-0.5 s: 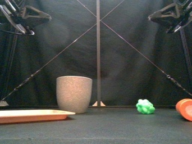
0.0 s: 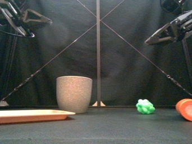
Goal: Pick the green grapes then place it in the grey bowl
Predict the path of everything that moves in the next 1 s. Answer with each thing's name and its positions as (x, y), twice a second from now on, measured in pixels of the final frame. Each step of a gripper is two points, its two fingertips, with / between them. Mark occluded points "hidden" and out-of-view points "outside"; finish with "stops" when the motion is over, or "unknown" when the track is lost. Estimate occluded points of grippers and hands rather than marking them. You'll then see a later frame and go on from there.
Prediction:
left gripper: (52, 21)/(51, 23) (53, 26)/(52, 27) (53, 25)/(53, 26)
right gripper: (145, 42)/(146, 44) (134, 48)/(135, 50) (141, 78)/(151, 79)

